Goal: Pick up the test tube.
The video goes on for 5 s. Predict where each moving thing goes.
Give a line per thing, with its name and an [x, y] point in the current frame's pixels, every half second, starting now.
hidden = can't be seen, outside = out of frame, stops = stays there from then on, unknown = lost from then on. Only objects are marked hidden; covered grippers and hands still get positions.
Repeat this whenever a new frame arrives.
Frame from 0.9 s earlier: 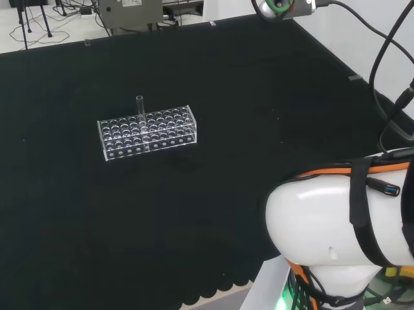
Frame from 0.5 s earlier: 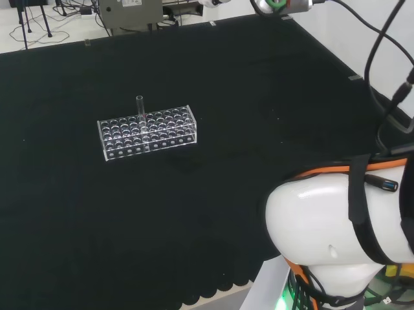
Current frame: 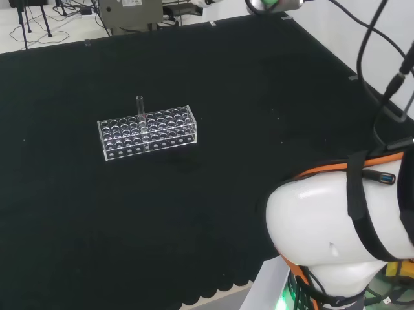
robot's hand: outside outside [164, 11] [152, 23] [149, 44] [143, 71] [142, 88] [144, 95] [139, 102] [144, 102] [143, 102]

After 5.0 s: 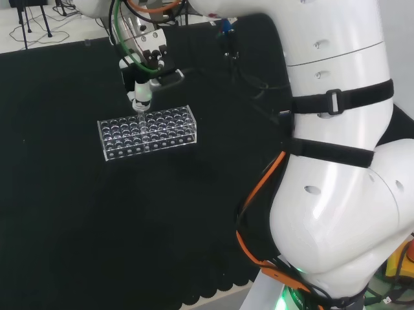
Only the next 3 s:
clear glass test tube: [142, 123] [140, 123] [140, 123] [138, 118] [138, 108] [137, 98] [136, 92]
robot's hand: [143, 102] [138, 101] [142, 102] [141, 97] [140, 90] [140, 81] [140, 66]

